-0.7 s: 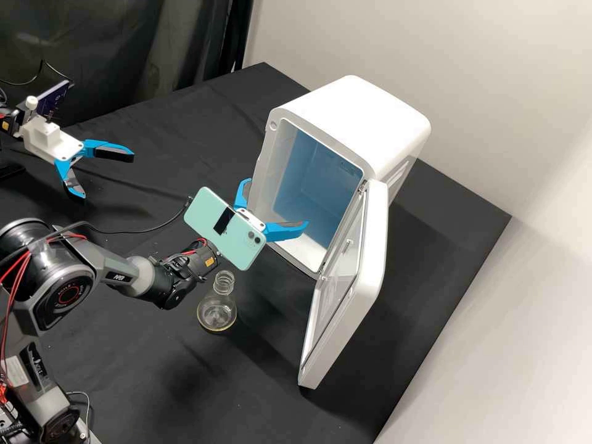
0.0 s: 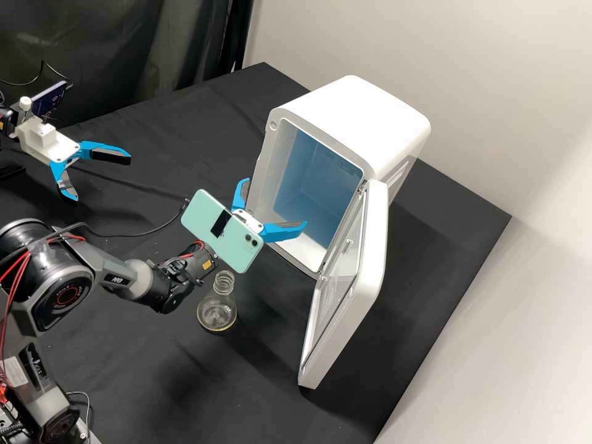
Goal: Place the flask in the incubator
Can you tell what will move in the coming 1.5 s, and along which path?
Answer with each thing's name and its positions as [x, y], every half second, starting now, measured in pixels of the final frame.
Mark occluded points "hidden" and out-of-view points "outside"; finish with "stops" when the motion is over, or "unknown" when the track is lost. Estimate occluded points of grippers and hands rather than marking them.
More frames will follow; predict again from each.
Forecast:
robot's right gripper: [273, 222] [258, 262] [225, 267] [211, 290]

